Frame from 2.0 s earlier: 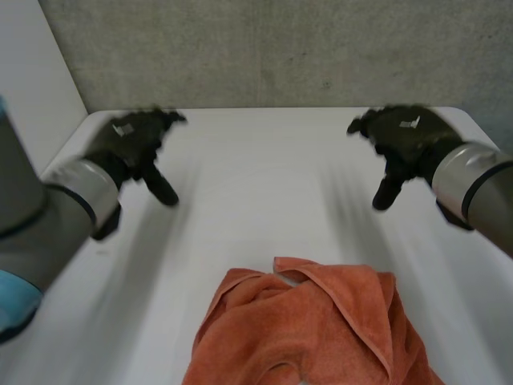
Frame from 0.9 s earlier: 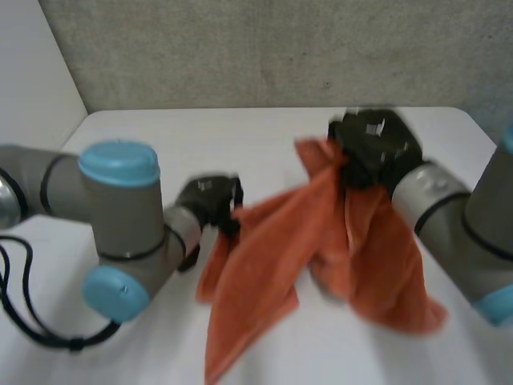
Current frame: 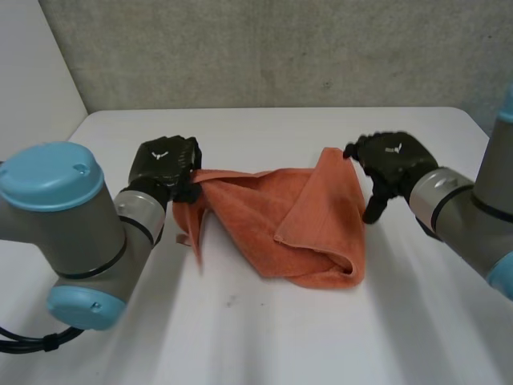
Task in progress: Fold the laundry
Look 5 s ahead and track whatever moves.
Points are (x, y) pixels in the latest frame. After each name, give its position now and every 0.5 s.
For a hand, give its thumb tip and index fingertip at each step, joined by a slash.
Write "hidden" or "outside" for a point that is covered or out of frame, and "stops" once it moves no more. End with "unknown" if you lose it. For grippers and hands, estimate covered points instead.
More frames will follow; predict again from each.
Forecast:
orange towel: (289, 219) (261, 225) (266, 221) (271, 217) (279, 175) (265, 132) (266, 197) (261, 201) stops
left hand: (196, 194)/(197, 168) (196, 168)/(210, 138) (185, 187)/(197, 160) (174, 205)/(184, 181) (172, 153)/(183, 125) (144, 137)/(152, 106) (146, 222)/(158, 193) (127, 214)/(138, 183) (118, 209)/(128, 180) (120, 212)/(130, 182) (121, 213)/(130, 184)
right hand: (369, 220)/(346, 156) (302, 188)/(269, 132) (337, 206)/(306, 161) (373, 224)/(344, 190) (362, 140)/(345, 109) (370, 157)/(351, 120) (371, 256)/(348, 222) (397, 219)/(378, 170) (390, 232)/(371, 200) (385, 223)/(369, 199) (380, 215)/(367, 198)

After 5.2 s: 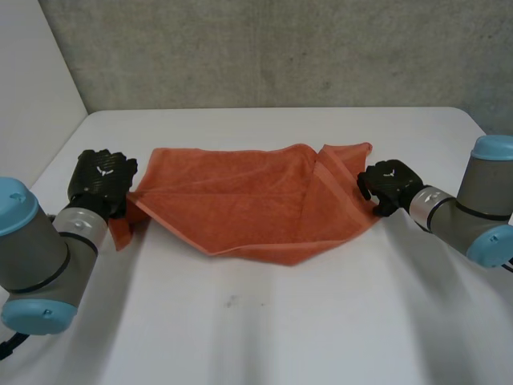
orange towel: (259, 201) (259, 202) (259, 203) (259, 203) (259, 203) (258, 203) (256, 203) (264, 213) (292, 252) (295, 246) (295, 246)
left hand: (121, 213)/(131, 184) (122, 215)/(132, 186) (123, 217)/(133, 188) (125, 219)/(135, 190) (126, 221)/(136, 192) (126, 221)/(136, 192) (127, 223)/(138, 195) (123, 240)/(135, 212) (108, 270)/(121, 246) (128, 235)/(145, 212) (129, 233)/(145, 209)
right hand: (378, 212)/(366, 197) (379, 218)/(362, 199) (380, 221)/(361, 198) (381, 223)/(362, 197) (381, 224)/(361, 199) (378, 221)/(359, 197) (379, 208)/(368, 197) (426, 218)/(415, 211) (496, 292)/(482, 276) (424, 253)/(401, 205) (402, 336)/(370, 277)

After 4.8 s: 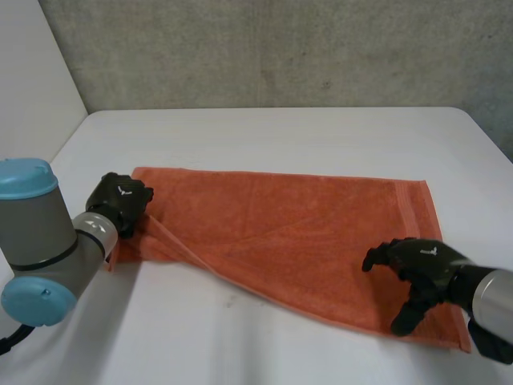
orange towel: (295, 246) (295, 246) (292, 237) (284, 225) (293, 241) (293, 241) (292, 237) (281, 211) (280, 205) stops
left hand: (128, 234)/(145, 211) (129, 230)/(145, 205) (129, 231)/(145, 206) (129, 238)/(145, 212) (130, 240)/(146, 215) (130, 240)/(147, 216) (128, 243)/(145, 219) (139, 193)/(153, 170) (159, 178)/(184, 132) (156, 183)/(187, 124) (156, 215)/(176, 158)
right hand: (398, 330)/(366, 269) (408, 345)/(376, 289) (423, 311)/(398, 285) (438, 271)/(425, 247) (437, 307)/(417, 270) (433, 315)/(415, 280) (435, 293)/(423, 274) (425, 216)/(418, 203) (409, 188)/(402, 141) (420, 183)/(412, 127) (409, 221)/(393, 167)

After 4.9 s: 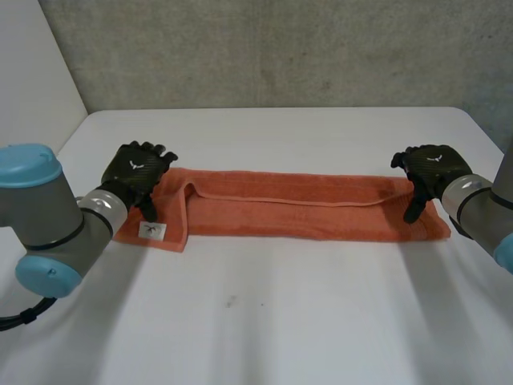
orange towel: (278, 206) (278, 206) (278, 206) (278, 206) (278, 206) (277, 205) (277, 205) (277, 206) (293, 201) (292, 219) (277, 206)
left hand: (151, 218)/(175, 157) (174, 203)/(182, 160) (163, 185)/(169, 153) (150, 174)/(159, 140) (188, 196)/(191, 164) (160, 191)/(166, 166) (144, 176)/(153, 144) (143, 184)/(152, 151) (131, 192)/(139, 160) (136, 215)/(151, 190) (133, 224)/(146, 199)
right hand: (410, 219)/(394, 165) (407, 229)/(391, 175) (404, 230)/(389, 175) (377, 229)/(367, 173) (376, 243)/(362, 188) (377, 237)/(363, 181) (348, 229)/(337, 171) (379, 204)/(367, 176) (433, 168)/(424, 152) (433, 218)/(416, 202) (421, 223)/(407, 207)

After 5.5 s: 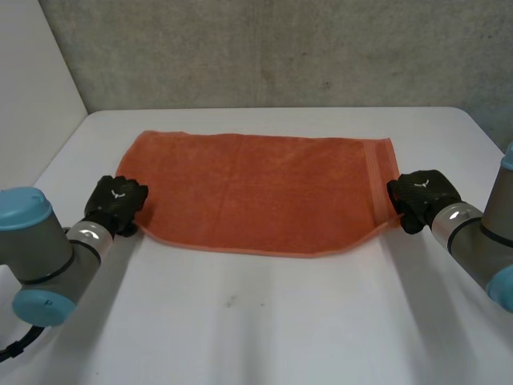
orange towel: (261, 192) (263, 187) (261, 179) (269, 229) (277, 202) (273, 201) (274, 201) (275, 200) (317, 208) (319, 206) (280, 213)
left hand: (129, 233)/(142, 208) (116, 228)/(126, 203) (90, 213)/(99, 189) (68, 281)/(94, 253) (124, 186)/(141, 164) (140, 177)/(160, 124) (140, 205)/(158, 135) (141, 215)/(155, 146) (139, 218)/(153, 148) (138, 219)/(151, 148) (141, 221)/(156, 151)
right hand: (409, 228)/(398, 212) (422, 227)/(412, 211) (428, 228)/(418, 210) (485, 282)/(468, 268) (427, 183)/(415, 160) (420, 191)/(408, 141) (435, 225)/(422, 185) (433, 220)/(425, 201) (461, 182)/(454, 169) (327, 169)/(305, 133) (316, 211)/(293, 163)

